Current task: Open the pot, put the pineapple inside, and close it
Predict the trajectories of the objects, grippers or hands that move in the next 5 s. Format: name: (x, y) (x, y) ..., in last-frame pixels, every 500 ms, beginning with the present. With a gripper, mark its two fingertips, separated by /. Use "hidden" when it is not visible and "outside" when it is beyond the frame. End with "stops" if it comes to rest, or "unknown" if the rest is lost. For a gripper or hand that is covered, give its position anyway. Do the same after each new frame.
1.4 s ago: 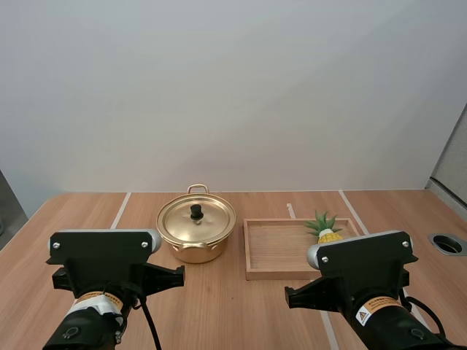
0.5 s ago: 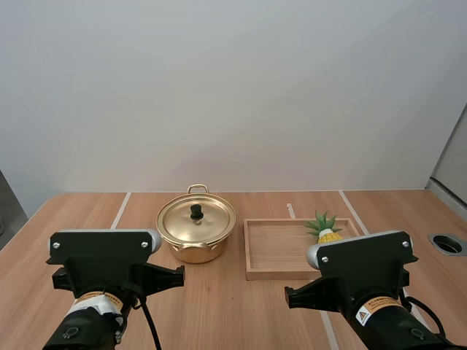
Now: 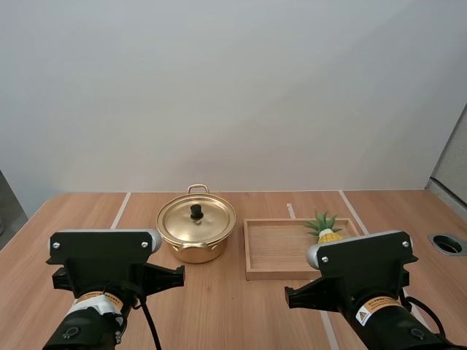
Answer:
robot's left gripper: (139, 249)/(139, 249) (139, 249)/(139, 249) (139, 249)/(139, 249) (139, 249)/(139, 249) (139, 249)/(139, 249) (139, 249)/(139, 249) (137, 229)/(137, 229) (99, 109)/(99, 109) (57, 4)/(57, 4) outside outside
robot's right gripper: (323, 262)/(323, 262) (323, 262)/(323, 262) (323, 262)/(323, 262) (323, 262)/(323, 262) (322, 262)/(322, 262) (322, 262)/(322, 262) (325, 240)/(325, 240) (414, 117)/(414, 117) (402, 41)/(402, 41) (353, 40)/(353, 40) (354, 65)/(354, 65)

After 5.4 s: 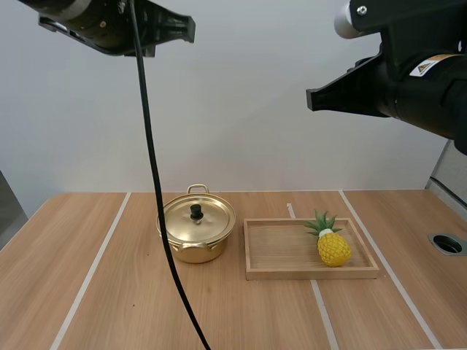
gold pot lid with black knob: (196, 218) (196, 218) (196, 218) (196, 218) (196, 218) (196, 218) (196, 218) (196, 218) (196, 218) (193, 204) (178, 136)
robot's left gripper: (149, 45)/(149, 45) (156, 74)/(158, 74) (141, 79)/(186, 87) (163, 116)/(203, 121) (173, 155)/(209, 162) (181, 185)/(213, 190) (184, 196)/(214, 201) (185, 201)/(213, 207) (185, 208)/(213, 213) (187, 211)/(211, 215) (195, 209)/(205, 211)
robot's right gripper: (353, 79)/(353, 79) (351, 86)/(351, 86) (351, 86)/(351, 86) (351, 86)/(351, 86) (351, 92)/(351, 92) (350, 97)/(350, 97) (347, 105)/(347, 105) (347, 107)/(347, 107) (346, 108)/(346, 108) (346, 108)/(346, 108) (345, 113)/(345, 113)

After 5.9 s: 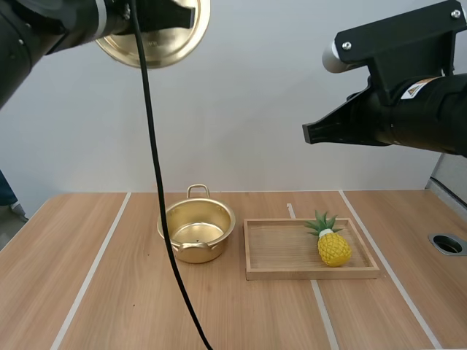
gold pot lid with black knob: (150, 13) (122, 1) (117, 0) (112, 0) stops
robot's left gripper: outside/(160, 3) outside outside outside stops
robot's right gripper: (345, 116)/(345, 116) (343, 121)/(343, 121) (345, 130)/(345, 130) (342, 145)/(360, 140) (332, 165)/(376, 153) (321, 183)/(360, 173) (315, 207)/(350, 198) (315, 226)/(348, 218) (314, 242)/(345, 234) (314, 257)/(345, 248) (313, 256)/(343, 247)

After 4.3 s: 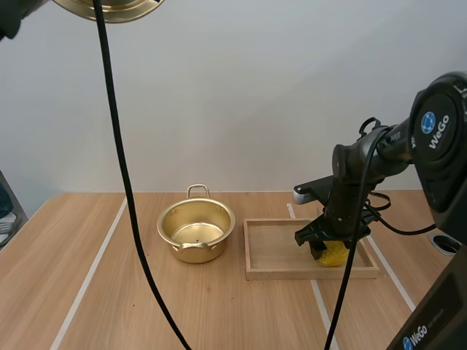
toy pineapple: (331, 241) (330, 241) (328, 242) (332, 192) (336, 142) (335, 112) (282, 110) (249, 135) (222, 166) (200, 195) (201, 217)
robot's right gripper: (315, 257)/(346, 247) (313, 253)/(344, 243) (314, 261)/(341, 253) (314, 247)/(342, 238) (311, 158)/(345, 155) (320, 119)/(360, 116) (254, 129)/(291, 119) (200, 163)/(233, 149) (184, 191)/(213, 176) (185, 211)/(211, 197) (190, 238)/(213, 223)

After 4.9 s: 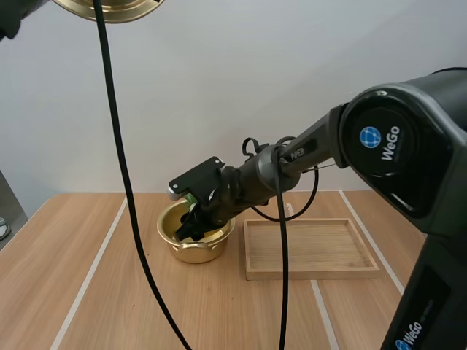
toy pineapple: (201, 216) (200, 221) (198, 220) (197, 217) (197, 214) (195, 220) (193, 227) (197, 225) (201, 222) stops
robot's right gripper: (189, 233)/(213, 218) (190, 238)/(213, 223) (189, 241)/(211, 226) (189, 241)/(212, 226) (179, 232)/(205, 216) (164, 190)/(193, 178) (164, 201)/(193, 188) (193, 183)/(221, 174) (197, 148)/(228, 139) (234, 106)/(268, 95) (306, 70)/(306, 70)

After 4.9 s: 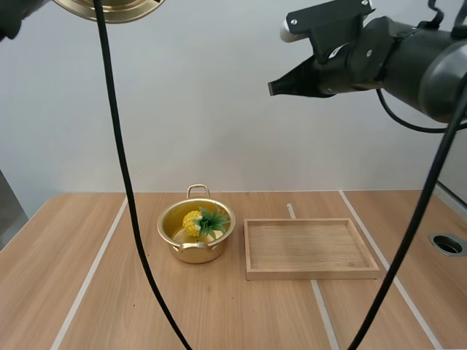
gold pot lid with black knob: (109, 0) (109, 0) (109, 0) (109, 0) (109, 0) (111, 1) (140, 40) (166, 108) (181, 168) (188, 194) (192, 204)
robot's left gripper: outside outside outside outside outside outside outside (159, 77)/(175, 81) (182, 166)/(195, 170) (188, 184)/(200, 188) (190, 196)/(200, 200)
robot's right gripper: (303, 80)/(303, 80) (324, 28)/(324, 28) (351, 19)/(351, 19) (352, 68)/(352, 68) (364, 69)/(364, 69) stops

